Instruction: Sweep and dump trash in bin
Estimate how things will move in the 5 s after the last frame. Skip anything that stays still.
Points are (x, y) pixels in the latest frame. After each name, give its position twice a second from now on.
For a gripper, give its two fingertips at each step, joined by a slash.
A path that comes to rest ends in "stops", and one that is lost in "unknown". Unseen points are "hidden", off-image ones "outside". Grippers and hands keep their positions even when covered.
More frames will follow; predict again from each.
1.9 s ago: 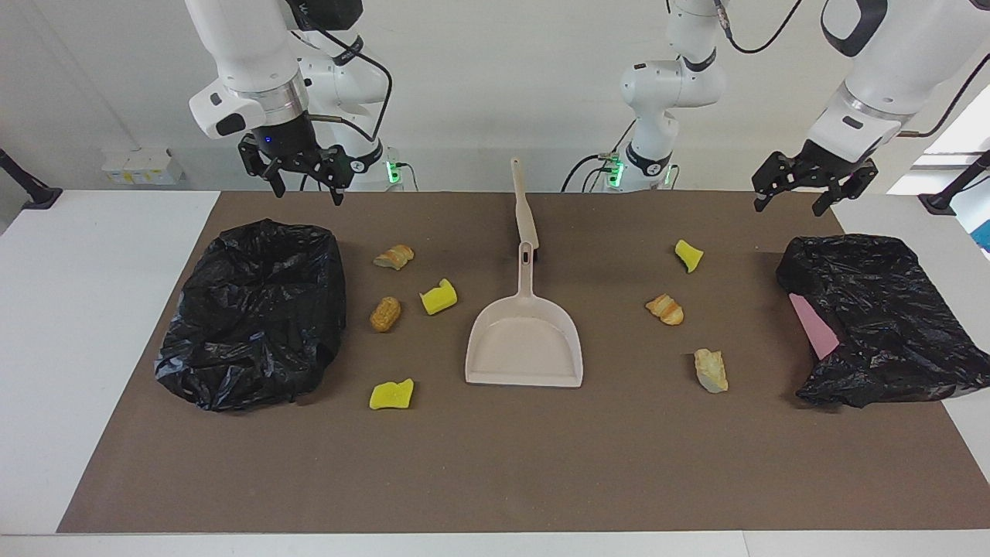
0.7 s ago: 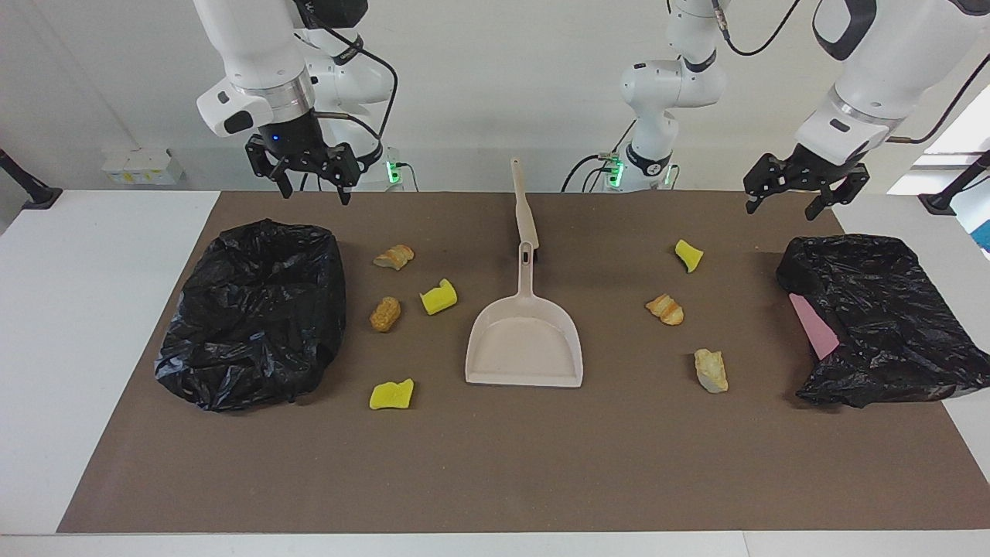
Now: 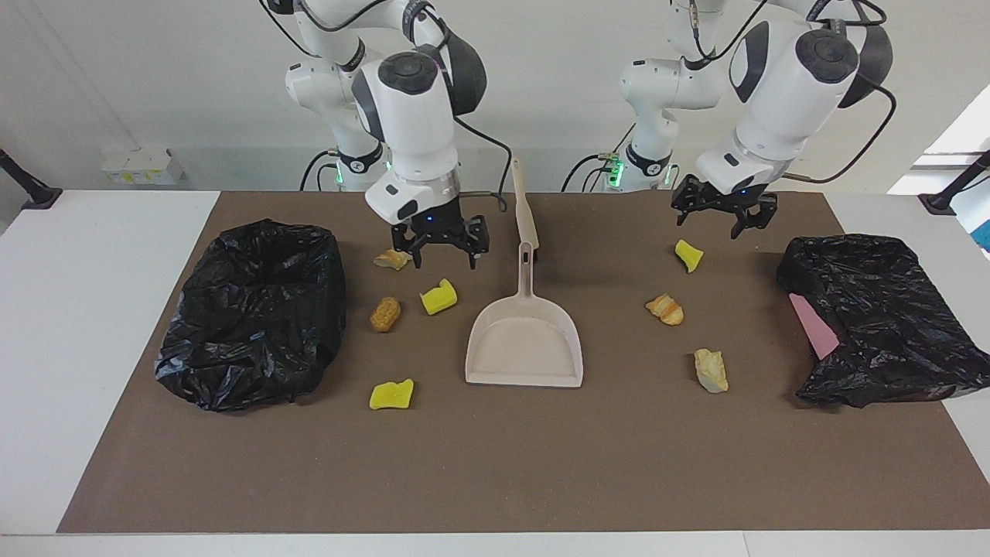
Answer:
beige dustpan: (524, 334) (524, 334) (524, 334) (524, 334) (520, 336) (521, 339) (524, 326) (527, 303) (524, 306) (529, 314) (538, 310)
beige hand brush: (524, 213) hidden hidden hidden hidden hidden (524, 213) (524, 213) (524, 213) (523, 218) (566, 225)
robot's left gripper: (684, 222)/(734, 234) (635, 235)/(678, 249) (611, 238)/(648, 252) (601, 222)/(637, 237) (576, 209)/(608, 227) (548, 196)/(580, 213) (517, 184)/(551, 193) (504, 179)/(537, 185) (507, 185)/(531, 189) (514, 191)/(524, 192) (537, 197)/(546, 194)
robot's right gripper: (421, 265)/(470, 266) (489, 281)/(534, 283) (512, 283)/(553, 284) (510, 288)/(545, 291) (517, 290)/(532, 291) (514, 293)/(528, 294) (492, 278)/(507, 274) (478, 266)/(490, 258) (468, 284)/(476, 273) (473, 301)/(478, 290) (483, 299)/(487, 288)

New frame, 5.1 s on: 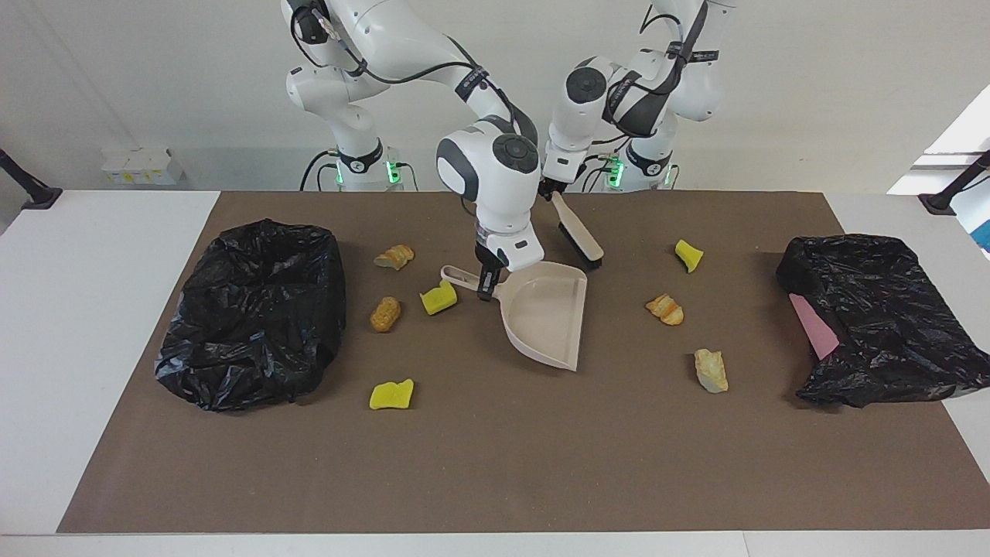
beige hand brush: (574, 226) (635, 226) (688, 224) (681, 240) (666, 265) (636, 282) (603, 294) (627, 296) (713, 338) (776, 374) (707, 354)
small yellow sponge piece: (688, 255) (688, 255) (688, 255) (678, 266) (660, 287) (622, 298) (580, 303) (569, 305) stops
golden croissant piece: (665, 309) (665, 309) (665, 309) (665, 309) (663, 319) (620, 324) (565, 325) (551, 325) stops
pale bread chunk: (710, 370) (710, 370) (710, 370) (710, 370) (710, 370) (710, 370) (710, 370) (710, 370) (710, 370) (710, 370) (684, 354)
robot's left gripper: (545, 198)/(554, 194) (598, 202)/(606, 196) (647, 204)/(653, 196) (658, 209)/(664, 203) (631, 243)/(639, 237) (614, 264)/(624, 261) (603, 259)/(613, 263) (634, 257)/(646, 262) (722, 289)/(735, 293) (767, 331)/(782, 333) (705, 312)/(718, 316)

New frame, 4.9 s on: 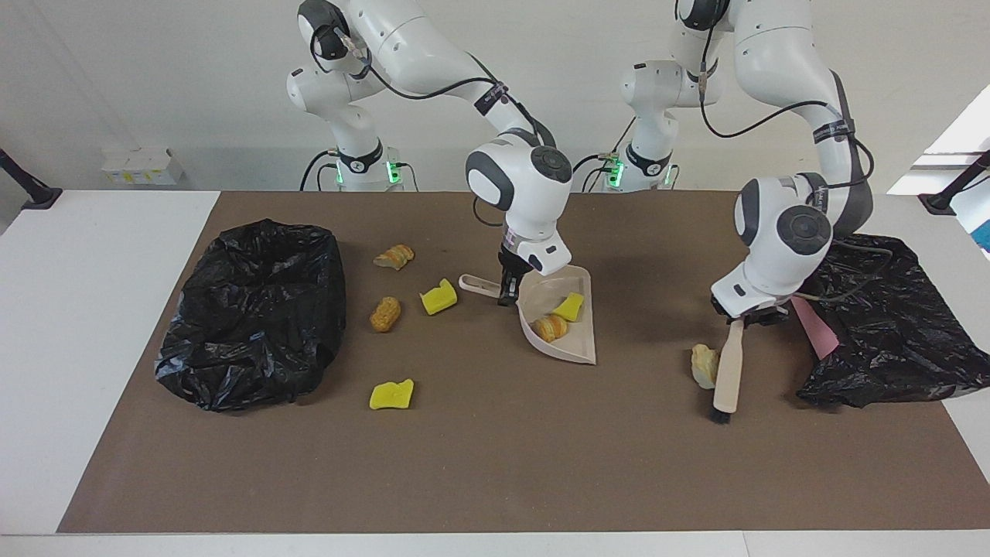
beige dustpan: (552, 309) (552, 309) (552, 311) (551, 317) (525, 311) (432, 297) (351, 281) (294, 269) (260, 264) stops
beige hand brush: (730, 364) (634, 323) (575, 294) (622, 295) (629, 273) (585, 244) (569, 233) stops
small yellow sponge piece: (568, 308) (568, 308) (535, 297) (534, 304) (506, 301) (414, 280) (338, 258) (287, 245) (257, 241) (255, 240) (267, 267)
golden croissant piece: (549, 328) (549, 328) (542, 325) (543, 331) (514, 328) (417, 313) (331, 292) (271, 276) (236, 269) (234, 268) (256, 312)
pale bread chunk: (705, 365) (617, 318) (553, 289) (552, 291) (526, 285) (442, 268) (368, 252) (355, 294) (364, 360) (368, 382) (368, 382)
brown nugget: (385, 314) (385, 314) (385, 314) (385, 314) (385, 314) (385, 314) (385, 314) (385, 314) (408, 316) (417, 317) (416, 317)
robot's left gripper: (729, 321)/(742, 324) (642, 284)/(653, 289) (580, 254)/(590, 259) (618, 257)/(628, 261) (622, 230)/(634, 232) (575, 207)/(586, 207) (558, 197)/(568, 197) (547, 205)/(565, 204) (553, 226)/(589, 221) (593, 263)/(630, 256) (650, 280)/(688, 272)
robot's right gripper: (503, 305)/(504, 294) (502, 306)/(504, 294) (502, 306)/(503, 295) (501, 312)/(503, 300) (470, 307)/(472, 296) (373, 281)/(379, 270) (280, 250)/(291, 239) (237, 229)/(250, 219) (201, 220)/(216, 211) (204, 215)/(218, 206) (200, 212)/(216, 203)

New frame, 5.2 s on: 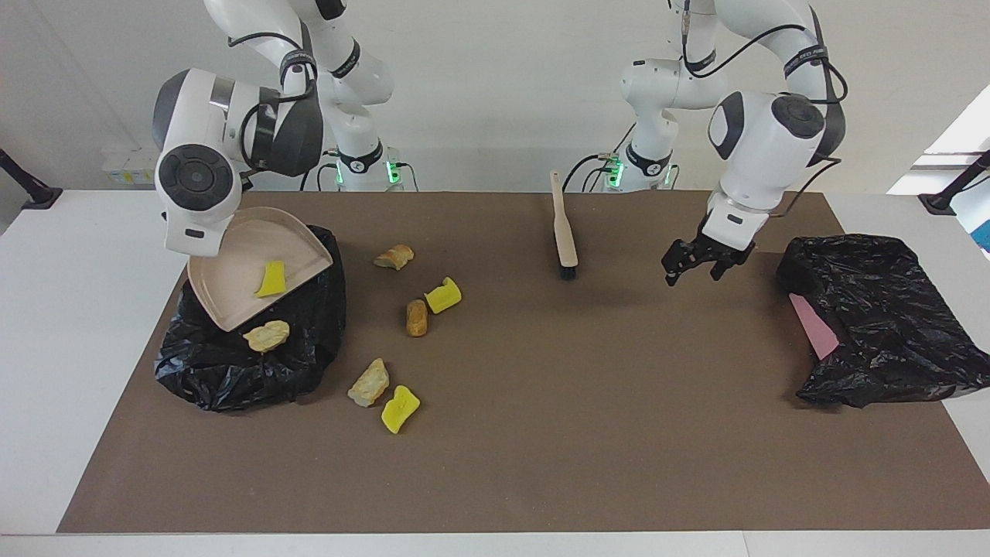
beige dustpan: (254, 260) (247, 254) (236, 243) (235, 243) (289, 267) (373, 302) (474, 329) (552, 347) (584, 351) stops
robot's left gripper: (669, 282)/(710, 276) (737, 270)/(786, 271) (753, 222)/(806, 224) (756, 216)/(811, 218) (758, 223)/(813, 225) (759, 235)/(814, 239) (758, 234)/(814, 240) (757, 235)/(813, 240) (756, 235)/(812, 241) (751, 238)/(806, 244) (735, 255)/(788, 262)
robot's right gripper: (203, 209)/(219, 201) (204, 198)/(221, 191) (180, 178)/(198, 170) (179, 179)/(197, 171) (247, 200)/(265, 195) (344, 240)/(363, 238) (462, 275)/(479, 274) (541, 297)/(557, 297) (569, 304)/(584, 305) (569, 304)/(586, 305) (564, 295)/(599, 295)

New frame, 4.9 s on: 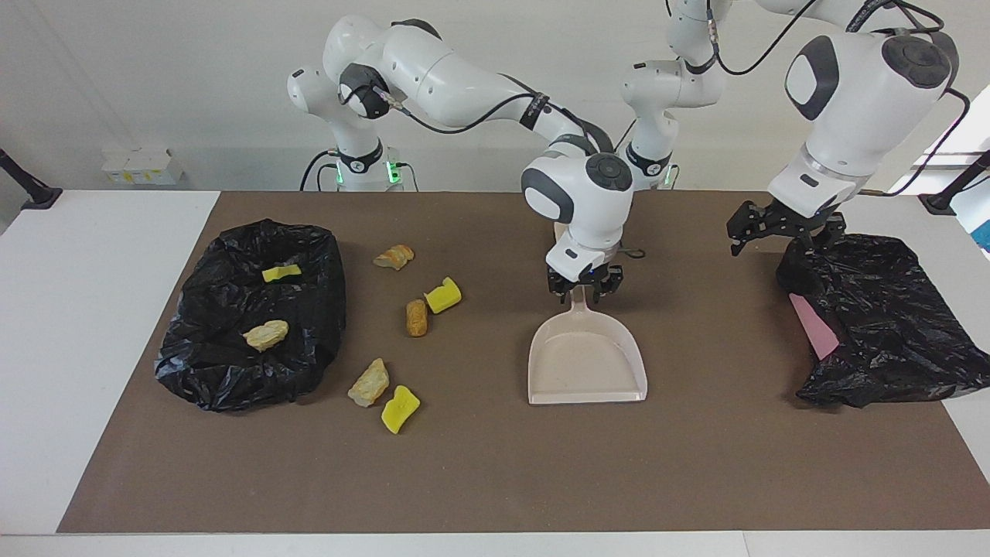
beige dustpan: (586, 351) (586, 351) (586, 351) (586, 351) (586, 351) (586, 352) (583, 358) (628, 374) (653, 364) (630, 318) (593, 307)
beige hand brush: (563, 232) (563, 232) (563, 232) (563, 232) (563, 232) (562, 232) (542, 223) (476, 217) (429, 218) (386, 214) (394, 241)
robot's left gripper: (737, 252)/(790, 259) (701, 269)/(752, 278) (637, 293)/(684, 305) (568, 292)/(611, 298) (562, 287)/(602, 292) (564, 288)/(583, 289) (588, 296)/(603, 299) (664, 301)/(679, 308) (702, 286)/(715, 296) (686, 275)/(695, 287) (648, 272)/(655, 284)
robot's right gripper: (564, 300)/(596, 300) (559, 227)/(599, 227) (544, 199)/(579, 198) (542, 198)/(574, 196) (551, 198)/(566, 197) (549, 196)/(559, 195) (519, 185)/(529, 186) (463, 179)/(472, 184) (427, 181)/(436, 187) (411, 182)/(418, 188) (417, 213)/(426, 218)

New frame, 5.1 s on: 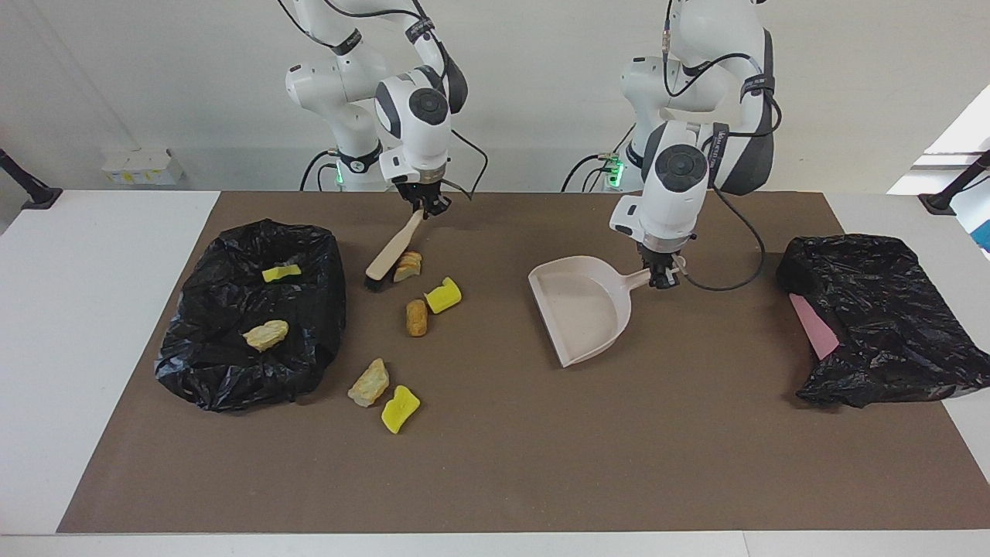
beige dustpan: (586, 305) (577, 303) (574, 303) (569, 299) (561, 292) stops
beige hand brush: (396, 246) (398, 295) (400, 297) (416, 292) (462, 277) (515, 259) (502, 267) (441, 307) (377, 354) (355, 372) (360, 381)
small brown croissant piece: (407, 266) (430, 292) (430, 292) (444, 290) (486, 286) (534, 285) (545, 285) stops
brown nugget: (416, 317) (419, 319) (419, 319) (429, 318) (456, 319) (486, 324) stops
yellow sponge chunk: (442, 296) (456, 297) (456, 297) (466, 299) (499, 307) (548, 316) (560, 319) stops
robot's left gripper: (644, 271)/(650, 283) (638, 270)/(644, 282) (632, 264)/(638, 276) (620, 259)/(626, 270) stops
robot's right gripper: (421, 220)/(430, 224) (416, 254)/(426, 257) (424, 250)/(434, 253) (449, 241)/(459, 245) (489, 237)/(499, 240) (535, 216)/(545, 217) (514, 223)/(525, 224) (430, 269)/(442, 270) (362, 312)/(375, 313) (337, 325)/(349, 326) (359, 326)/(371, 326)

